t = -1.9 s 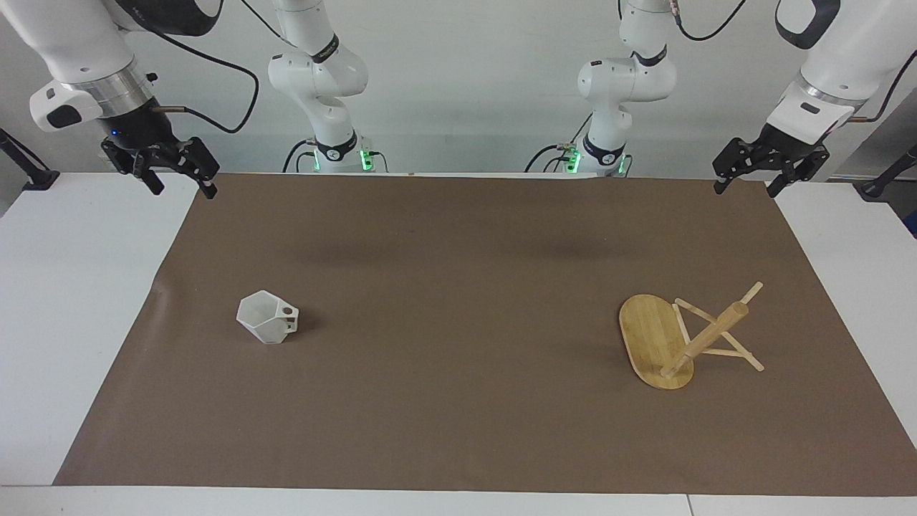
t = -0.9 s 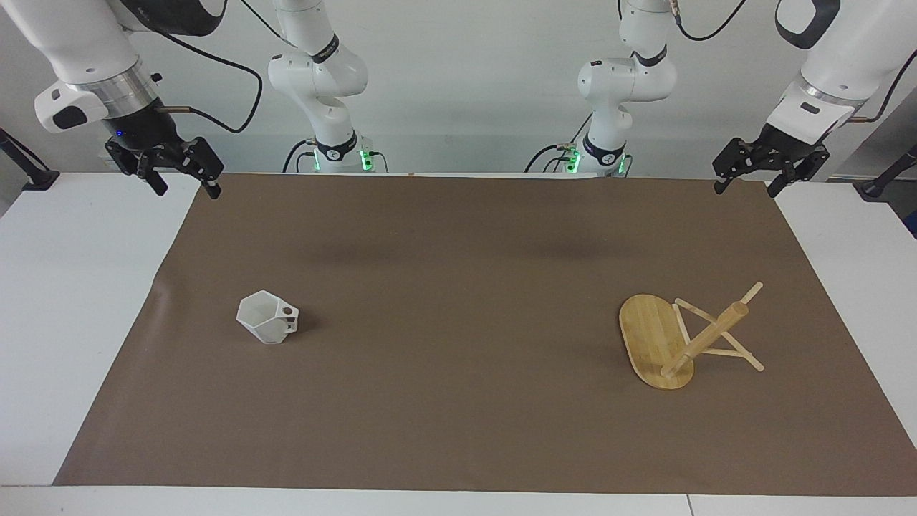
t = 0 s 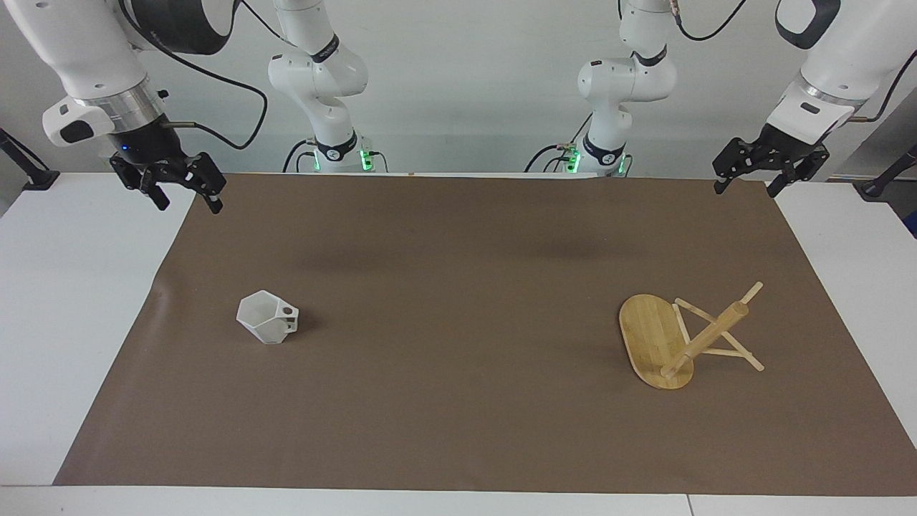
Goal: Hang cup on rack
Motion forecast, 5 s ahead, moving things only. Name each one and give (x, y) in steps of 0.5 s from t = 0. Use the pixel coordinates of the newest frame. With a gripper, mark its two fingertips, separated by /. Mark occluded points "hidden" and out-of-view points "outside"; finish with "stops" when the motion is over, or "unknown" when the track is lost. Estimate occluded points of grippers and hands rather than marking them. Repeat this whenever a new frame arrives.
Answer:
robot's right gripper: (167, 207)/(216, 210) (185, 239)/(232, 242) (197, 290)/(242, 293) (218, 313)/(262, 315) (225, 312)/(268, 313) (217, 313)/(261, 313) (221, 313)/(263, 312) (235, 316)/(253, 315) (243, 316)/(245, 316) (239, 317)/(241, 317) (224, 305)/(226, 305)

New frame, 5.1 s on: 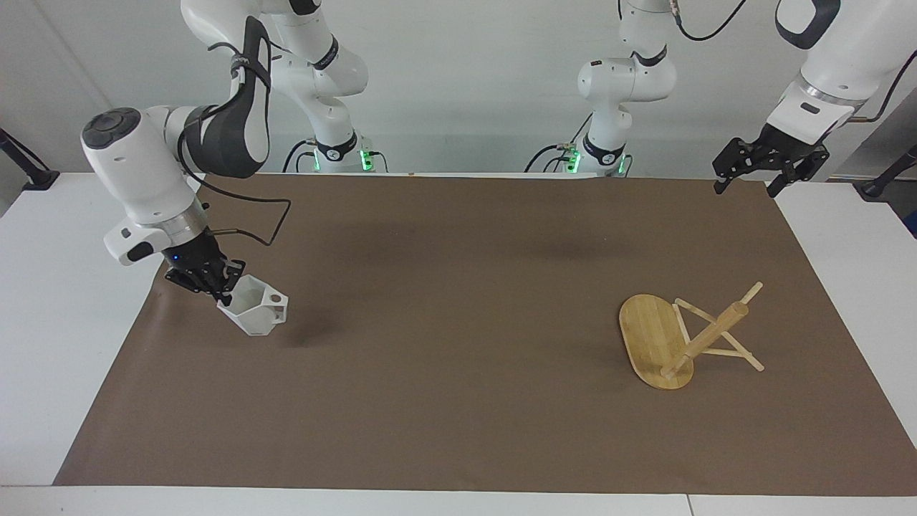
white hexagonal cup: (252, 305) (311, 272) (384, 230) (433, 201) (451, 172) (479, 167) (504, 161) (516, 160) (524, 162) stops
robot's left gripper: (722, 189)/(772, 191) (721, 189)/(771, 191) (705, 187)/(755, 192) (686, 190)/(734, 212) (644, 206)/(686, 236) (589, 197)/(624, 230) (546, 176)/(575, 213) (543, 162)/(570, 199) (533, 153)/(558, 191) (534, 156)/(560, 193) (527, 154)/(552, 191)
robot's right gripper: (227, 302)/(228, 302) (282, 273)/(283, 272) (355, 235)/(356, 234) (407, 210)/(408, 209) (424, 187)/(425, 186) (442, 181)/(442, 180) (482, 175)/(484, 174) (485, 175)/(487, 174) (494, 177)/(495, 175) stops

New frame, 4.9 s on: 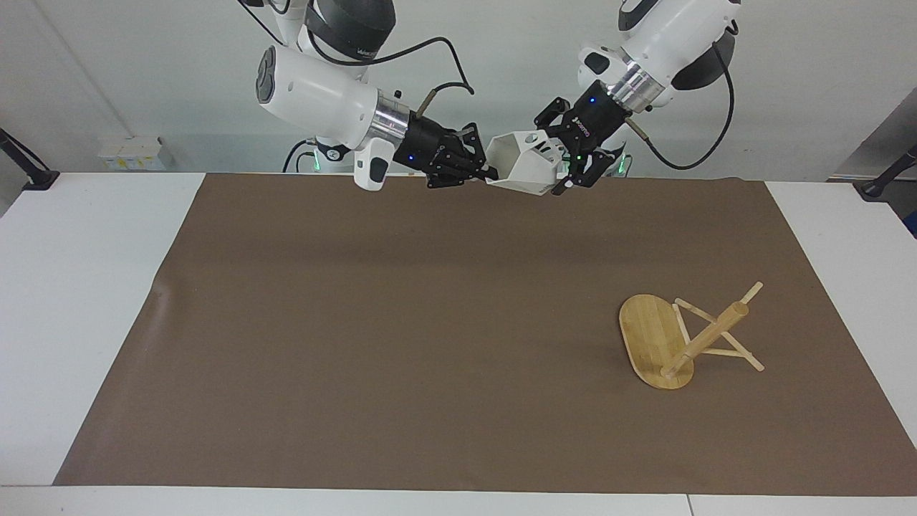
white hexagonal cup: (524, 162) (521, 161) (520, 161) (522, 163) (533, 174) (560, 194) (584, 215) (600, 245) (612, 272) (631, 294) (648, 299)
robot's left gripper: (530, 155)/(555, 192) (524, 162)/(542, 189) (524, 164)/(541, 190) (525, 166)/(544, 191) (535, 173)/(557, 199) (559, 188)/(587, 210) (578, 198)/(609, 217) (591, 225)/(623, 242) (597, 253)/(630, 267) (613, 274)/(646, 287) (625, 279)/(658, 289)
robot's right gripper: (494, 177)/(495, 176) (493, 176)/(494, 175) (492, 177)/(493, 176) (492, 179)/(496, 175) (481, 186)/(503, 164) (456, 206)/(492, 174) (395, 250)/(444, 224) (278, 274)/(334, 259) (206, 246)/(261, 240) (191, 213)/(244, 211) (174, 187)/(226, 186)

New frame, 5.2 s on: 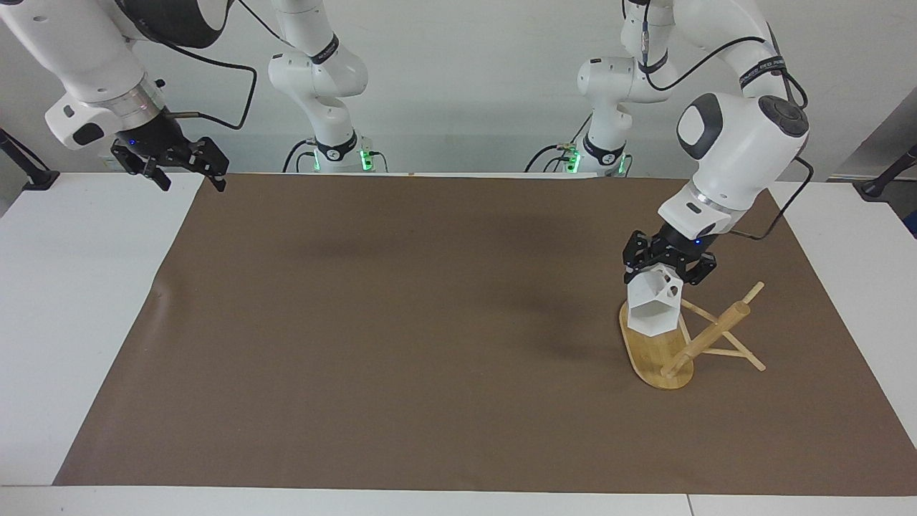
white hexagonal cup: (655, 301) (659, 307) (659, 313) (669, 321) (678, 330) (686, 328) (684, 335) stops
robot's left gripper: (630, 281)/(663, 290) (633, 288)/(666, 297) (630, 293)/(661, 299) (641, 315)/(670, 319) (646, 311)/(675, 314) (653, 309)/(679, 309) (662, 304)/(695, 303) (676, 274)/(720, 275) (685, 223)/(735, 225) (695, 199)/(746, 201) (703, 195)/(753, 197)
robot's right gripper: (169, 187)/(220, 187) (171, 198)/(221, 199) (169, 201)/(220, 201) (167, 203)/(218, 204) stops

